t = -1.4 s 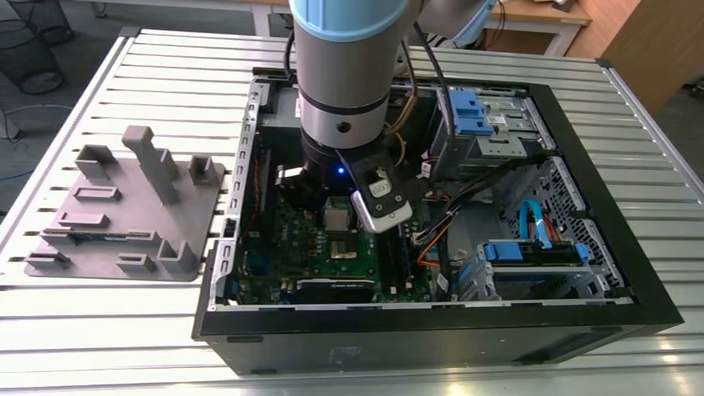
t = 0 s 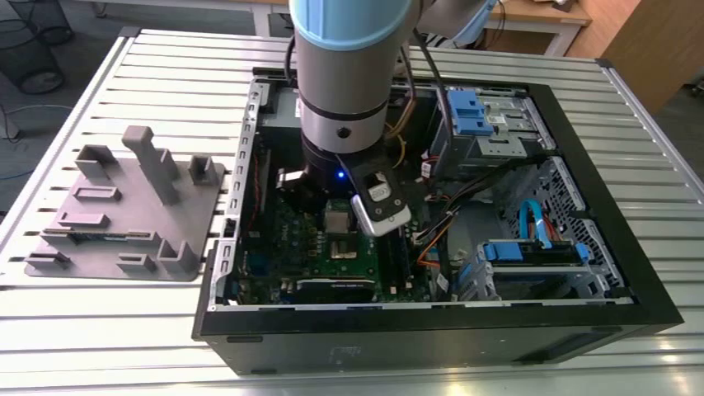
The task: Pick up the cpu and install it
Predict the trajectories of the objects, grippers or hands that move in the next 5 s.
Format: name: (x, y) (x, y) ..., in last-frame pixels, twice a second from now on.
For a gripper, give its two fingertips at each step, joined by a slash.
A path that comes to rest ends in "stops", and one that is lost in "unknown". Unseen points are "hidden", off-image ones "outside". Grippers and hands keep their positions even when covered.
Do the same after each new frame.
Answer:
CPU in gray holder: (338, 218) (338, 219) (339, 221) (340, 223) (341, 227) (341, 231) (341, 235) (342, 237) stops
gripper: (356, 231)/(327, 231) (356, 232)/(328, 232) (357, 234)/(329, 234) (358, 236)/(330, 236) (359, 238)/(332, 239) (359, 243)/(332, 243) (360, 247)/(332, 247) (360, 250)/(333, 250) stops

